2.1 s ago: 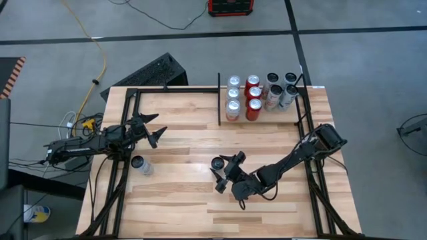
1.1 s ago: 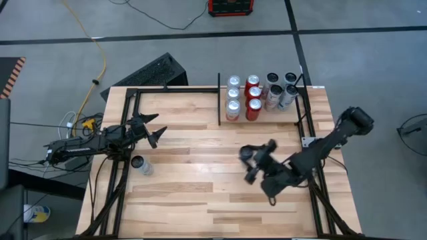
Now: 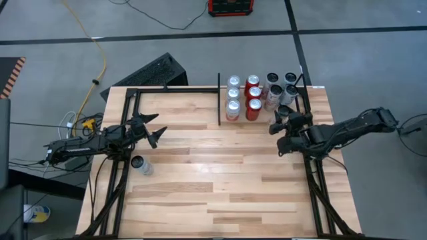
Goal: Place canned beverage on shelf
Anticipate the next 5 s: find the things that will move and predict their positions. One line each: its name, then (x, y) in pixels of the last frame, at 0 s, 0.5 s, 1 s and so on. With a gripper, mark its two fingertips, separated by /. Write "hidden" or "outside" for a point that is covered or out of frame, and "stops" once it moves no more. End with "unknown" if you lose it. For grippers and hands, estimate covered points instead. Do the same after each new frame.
silver can with black lid: (279, 117) (274, 113) (272, 110) stops
robot's right gripper: (276, 110)/(287, 107) (270, 105)/(281, 102) (268, 102)/(280, 99) (267, 100)/(279, 97) (266, 99)/(278, 96) (265, 100)/(279, 96) (261, 97)/(276, 92) (263, 92)/(277, 87) (278, 89)/(278, 89) (282, 90)/(282, 90) (283, 90)/(283, 89)

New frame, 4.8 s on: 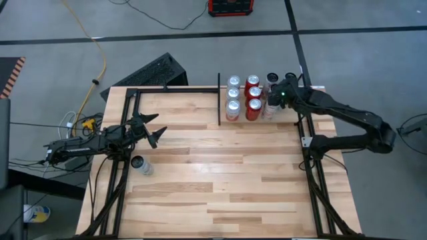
robot's right gripper: (282, 90)/(282, 90) (283, 89)/(283, 89) (281, 91)/(281, 91) (282, 88)/(282, 88) (267, 102)/(267, 102) (265, 103)/(266, 103) (268, 103)/(268, 103) (266, 104)/(266, 103) (235, 126)/(236, 126) (187, 167)/(187, 166) (162, 174)/(162, 173)

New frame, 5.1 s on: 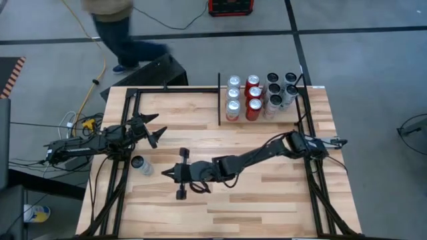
silver can with black lid: (142, 165) (142, 165) (142, 165) (142, 165) (142, 165) (142, 165) (142, 165) (142, 165) (142, 165) (154, 165) (177, 166)
robot's left gripper: (159, 114)/(167, 126) (159, 114)/(167, 126) (157, 114)/(164, 120) (154, 122)/(157, 135) (147, 148)/(145, 162) (148, 157)/(144, 173) (146, 156)/(142, 173) (144, 157)/(142, 173) (144, 157)/(142, 170) (153, 158)/(150, 169) (177, 155)/(173, 166)
robot's right gripper: (162, 173)/(162, 172) (162, 174)/(162, 174) (162, 172)/(162, 171) (162, 169)/(162, 169) (167, 177)/(167, 177) (168, 175)/(168, 174) (168, 176)/(168, 175) (168, 175)/(168, 174) (173, 175)/(173, 175) (195, 169)/(195, 168) (224, 160)/(224, 159)

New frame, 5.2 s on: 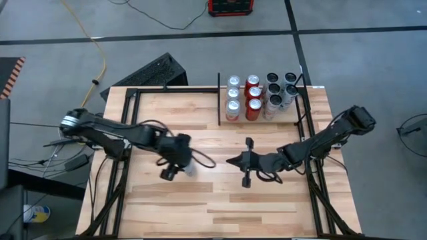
silver can with black lid: (187, 167) (199, 171) stops
robot's left gripper: (189, 157)/(184, 168) (203, 164)/(197, 174) (206, 160)/(197, 177) (190, 146)/(184, 165) (174, 146)/(169, 165) (169, 144)/(164, 162) stops
robot's right gripper: (227, 161)/(227, 161) (227, 161)/(227, 161) (227, 161)/(227, 160) (227, 161)/(227, 160) (223, 154)/(223, 154) (215, 161)/(215, 160) (193, 174)/(194, 165) (188, 182)/(190, 167) (195, 178)/(196, 163) stops

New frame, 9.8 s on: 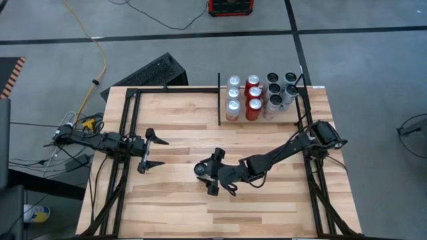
silver can with black lid: (201, 172) (203, 171) (243, 153) (274, 132) (288, 120) (292, 115) (291, 114) (290, 111) (289, 109) stops
robot's right gripper: (197, 178)/(201, 162) (200, 174)/(203, 161) (234, 154)/(240, 143) (270, 130)/(279, 122) (286, 116)/(296, 110) (292, 108)/(303, 105) (289, 107)/(301, 104) (288, 104)/(299, 101) (287, 102)/(299, 100) stops

